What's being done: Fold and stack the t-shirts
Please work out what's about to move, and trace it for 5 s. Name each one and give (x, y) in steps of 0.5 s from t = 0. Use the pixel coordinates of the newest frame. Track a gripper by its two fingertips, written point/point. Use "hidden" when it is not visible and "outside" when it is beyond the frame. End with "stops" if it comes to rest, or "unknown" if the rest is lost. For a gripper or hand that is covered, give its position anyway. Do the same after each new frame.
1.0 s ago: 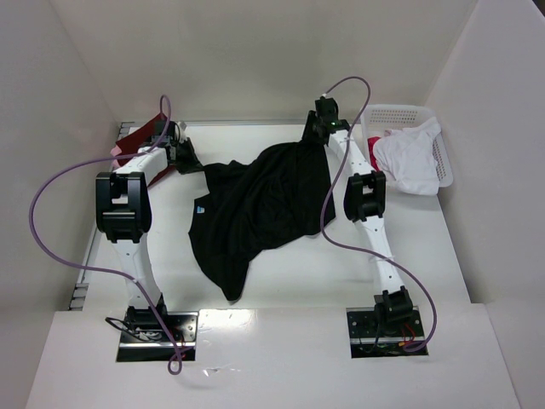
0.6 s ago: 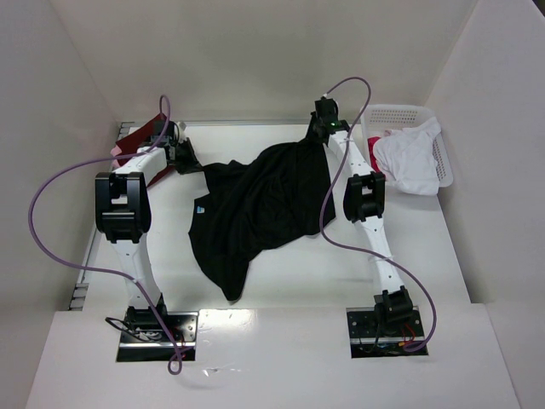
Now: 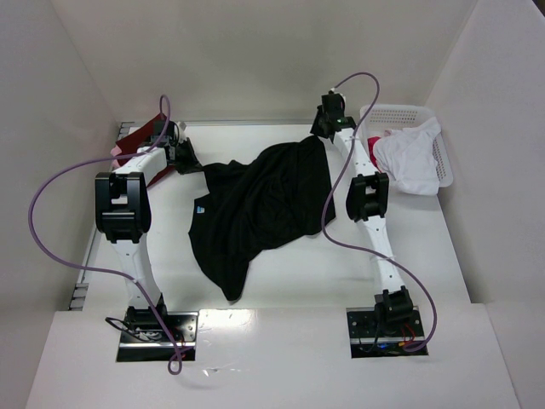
black t-shirt: (258, 206) (258, 206) (258, 206) (258, 205) (254, 193) (260, 101) (250, 90) (267, 164) (257, 203) (256, 206) (253, 149)
robot's left gripper: (203, 169)/(203, 169) (203, 170)/(203, 170) (204, 170)/(204, 170) (204, 170)/(204, 170) (183, 131)/(183, 131) (148, 65)/(148, 65) (87, 4)/(87, 4) (87, 81)/(87, 81) (80, 143)/(80, 143) (155, 125)/(155, 125) (147, 71)/(147, 71)
robot's right gripper: (312, 131)/(316, 132) (309, 133)/(318, 137) (305, 135)/(313, 138) (306, 139)/(306, 139) (318, 103)/(318, 103) (361, 39)/(361, 39) (403, 70)/(403, 70) (435, 88)/(435, 88) (425, 129)/(425, 129) (368, 150)/(368, 150) (371, 99)/(371, 99)

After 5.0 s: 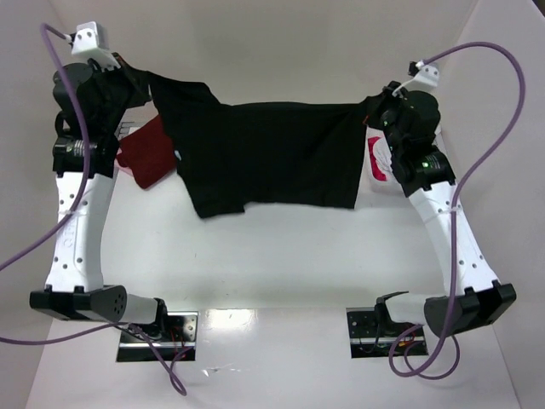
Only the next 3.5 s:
black t-shirt: (253, 149) (258, 164) (252, 255) (254, 262) (259, 254) (258, 228) (261, 210) (263, 203)
robot's left gripper: (147, 71)/(147, 71) (61, 160)/(61, 160) (91, 152)/(91, 152) (159, 170)/(159, 170) (178, 158)/(178, 158) (188, 133)/(188, 133) (194, 133)/(194, 133) (195, 124)/(195, 124)
robot's right gripper: (371, 98)/(371, 98) (451, 120)/(451, 120) (398, 146)/(398, 146) (357, 192)/(357, 192) (349, 183)/(349, 183) (344, 160)/(344, 160) (355, 153)/(355, 153) (350, 139)/(350, 139)

